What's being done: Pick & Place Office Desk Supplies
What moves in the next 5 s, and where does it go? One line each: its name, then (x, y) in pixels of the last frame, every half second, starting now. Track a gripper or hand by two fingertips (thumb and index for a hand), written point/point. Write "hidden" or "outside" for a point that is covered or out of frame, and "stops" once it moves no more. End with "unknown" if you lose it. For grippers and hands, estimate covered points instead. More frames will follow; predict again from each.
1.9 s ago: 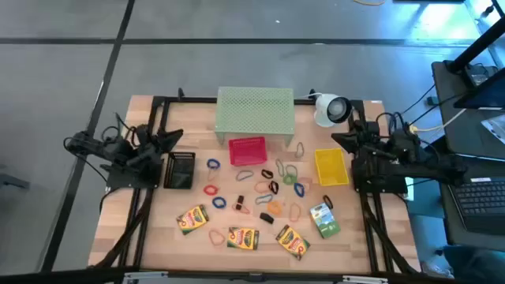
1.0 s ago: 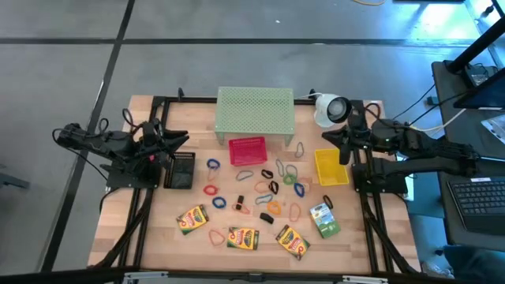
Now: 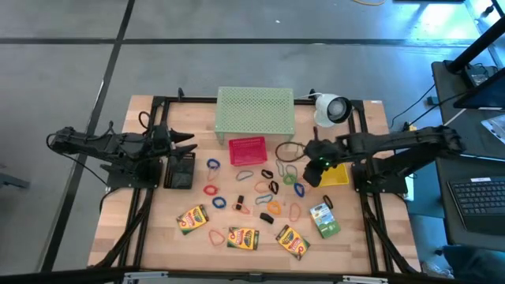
human hand: outside outside outside outside (32, 96)/(42, 95) (44, 155)/(50, 148) outside outside outside outside outside
robot's left gripper: (197, 137)/(200, 146) (199, 140)/(201, 148) (201, 145)/(203, 154) (201, 145)/(204, 154) stops
robot's right gripper: (305, 170)/(307, 168) (303, 186)/(305, 183) (298, 190)/(301, 184) (299, 189)/(302, 185) (300, 188)/(300, 188) (297, 201)/(297, 199) (297, 200)/(296, 192) (297, 199)/(296, 191) (297, 196)/(297, 194) (298, 192)/(298, 191) (294, 172)/(295, 172)

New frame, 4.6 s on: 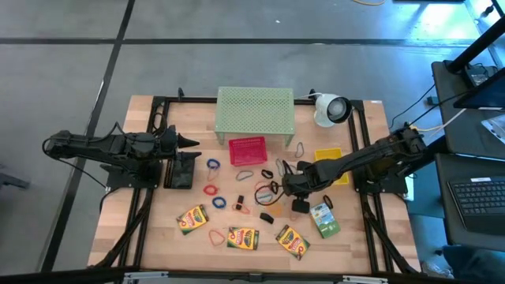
robot's left gripper: (201, 145)/(204, 154) (206, 148)/(207, 157) (209, 151)/(210, 160) stops
robot's right gripper: (295, 192)/(295, 191) (302, 168)/(302, 168) (326, 164)/(326, 164) (327, 166)/(329, 165) (325, 169)/(332, 165) (314, 164)/(319, 158) (305, 178)/(307, 174) (302, 183)/(305, 176) (304, 183)/(307, 177) (304, 182)/(305, 181) (305, 183)/(305, 183)

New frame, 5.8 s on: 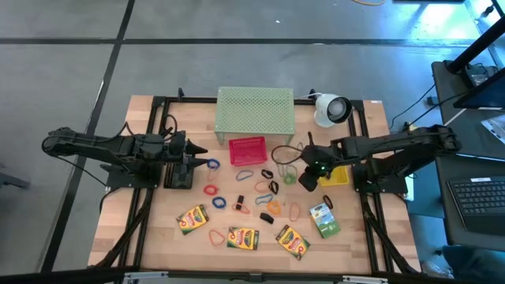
pink rubber band: hidden hidden (263, 149) (252, 148) (251, 148) (252, 149) hidden hidden hidden (257, 150) (257, 150)
robot's left gripper: (209, 152)/(210, 161) (213, 154)/(215, 162) (216, 150)/(217, 158) stops
robot's right gripper: (303, 177)/(303, 177) (285, 157)/(285, 157) (265, 144)/(265, 144) (252, 144)/(252, 144) (253, 145)/(253, 145) (252, 146)/(253, 144) (251, 148)/(255, 140) (251, 150)/(254, 143) (257, 159)/(259, 153) (270, 175)/(272, 169) (268, 175)/(270, 169)

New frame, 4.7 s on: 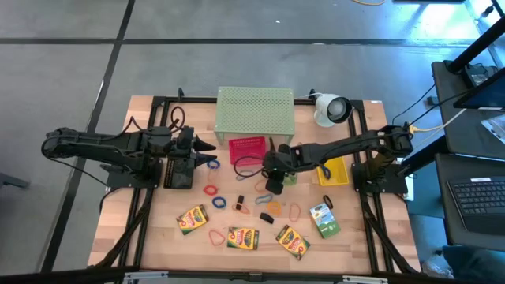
black hair tie: (267, 174) hidden hidden hidden (266, 165) (258, 151) (249, 151) hidden hidden hidden (250, 157)
robot's right gripper: (269, 175)/(271, 169) (267, 175)/(270, 170) (266, 177)/(267, 175) (267, 177)/(267, 177) (266, 170)/(266, 170) (258, 148)/(258, 148) (249, 149)/(249, 149) (251, 149)/(251, 149) (251, 150)/(252, 147) (251, 150)/(255, 141) (271, 158)/(274, 150)

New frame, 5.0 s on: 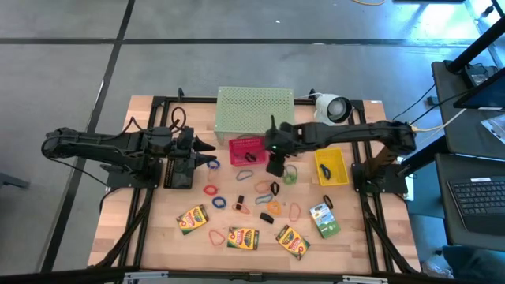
robot's right gripper: (271, 158)/(274, 150) (290, 187)/(291, 179) (289, 188)/(289, 180) (288, 190)/(288, 183) (288, 189)/(288, 188) (287, 185)/(287, 184) (294, 171)/(294, 171) (322, 165)/(322, 165) (329, 171)/(329, 171) (327, 169)/(327, 169) (327, 172)/(333, 168)

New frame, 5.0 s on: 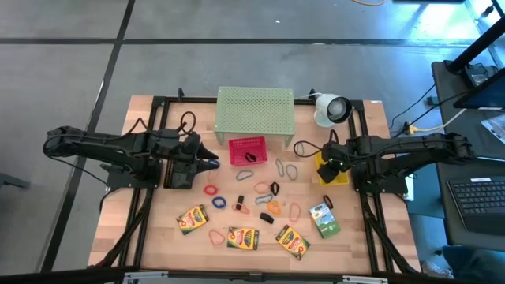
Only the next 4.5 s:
robot's left gripper: (219, 159)/(219, 167) (209, 180)/(206, 189) (205, 190)/(200, 199) (207, 202)/(200, 209) (208, 205)/(201, 212) (206, 206)/(200, 213) (206, 207)/(200, 212) (204, 210)/(197, 215) (201, 210)/(196, 215) (196, 214)/(196, 214)
robot's right gripper: (327, 172)/(333, 168) (323, 165)/(331, 160) (320, 159)/(327, 155) stops

